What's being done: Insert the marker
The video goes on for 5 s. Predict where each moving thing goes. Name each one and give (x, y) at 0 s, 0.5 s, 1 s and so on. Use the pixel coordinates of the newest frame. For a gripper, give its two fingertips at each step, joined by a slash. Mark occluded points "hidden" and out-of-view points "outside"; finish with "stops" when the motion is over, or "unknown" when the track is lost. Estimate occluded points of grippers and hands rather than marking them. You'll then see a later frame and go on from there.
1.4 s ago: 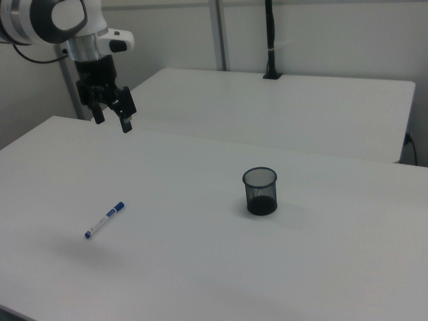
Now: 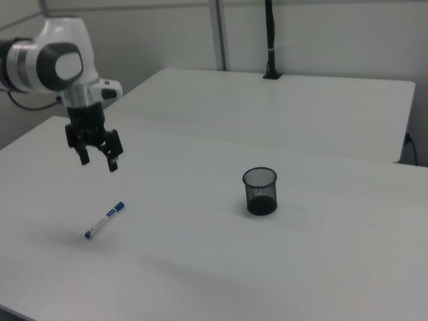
blue and white marker: (104, 220) (104, 220) (104, 220) (104, 220) (104, 220) (104, 220) (104, 220) (107, 218) (140, 187) (174, 157) (206, 156)
gripper: (114, 169)/(88, 163) (116, 203)/(93, 197) (114, 213)/(97, 208) (116, 213)/(105, 209) (118, 211)/(112, 209) (124, 211)/(114, 207) (125, 211)/(116, 208) (124, 210)/(119, 208) (131, 195)/(126, 194) (192, 145)/(188, 143) (265, 107)/(261, 104)

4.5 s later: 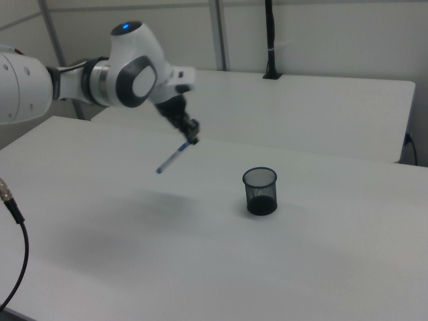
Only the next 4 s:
blue and white marker: (176, 155) (207, 156) (238, 157) (266, 158) (264, 169) (262, 180) (261, 186) stops
gripper: (195, 143)/(191, 141) (267, 107)/(262, 104) (280, 124)/(276, 121) (283, 138)/(278, 135) (288, 145)/(277, 140) (267, 142)/(246, 130) (195, 132)/(177, 122) (142, 137)/(120, 130) (134, 136)/(109, 129)

